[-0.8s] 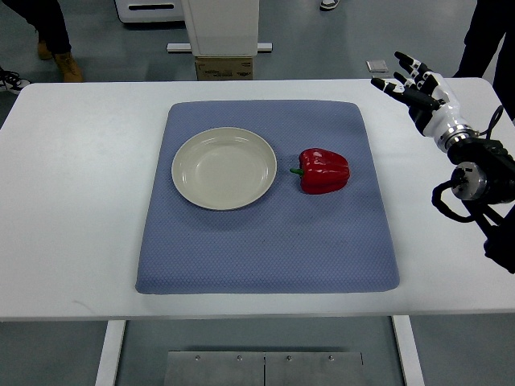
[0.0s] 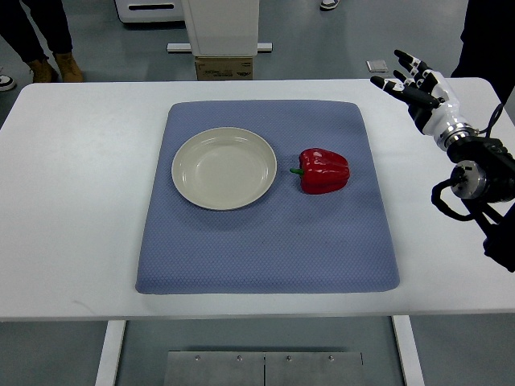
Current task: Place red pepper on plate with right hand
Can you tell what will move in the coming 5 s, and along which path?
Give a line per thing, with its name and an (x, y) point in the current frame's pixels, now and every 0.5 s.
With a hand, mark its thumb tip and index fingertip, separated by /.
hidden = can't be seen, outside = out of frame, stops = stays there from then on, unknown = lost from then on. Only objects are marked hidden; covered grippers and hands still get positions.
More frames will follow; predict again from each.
right robot hand: (371, 79)/(395, 51) (364, 84)/(387, 56) (356, 88)/(379, 60) (353, 90)/(376, 62) (350, 93)/(369, 62) (340, 121)/(347, 76) (329, 150)/(318, 101) (327, 174)/(309, 127) (325, 191)/(302, 144) (320, 195)/(296, 150) (317, 196)/(295, 152)

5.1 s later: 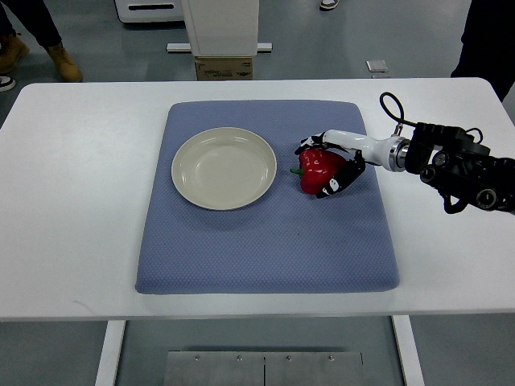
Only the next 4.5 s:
red bell pepper: (323, 170) (323, 170) (320, 170) (313, 130) (281, 130) (249, 129) (240, 152) (245, 164) stops
right robot hand: (317, 196)/(295, 153) (321, 193)/(299, 150) (315, 189)/(299, 151) (307, 149)/(293, 108) (274, 149)/(261, 107) (241, 149)/(229, 106) (232, 170)/(220, 130) (237, 179)/(220, 137) (237, 174)/(218, 127) (280, 140)/(275, 92)

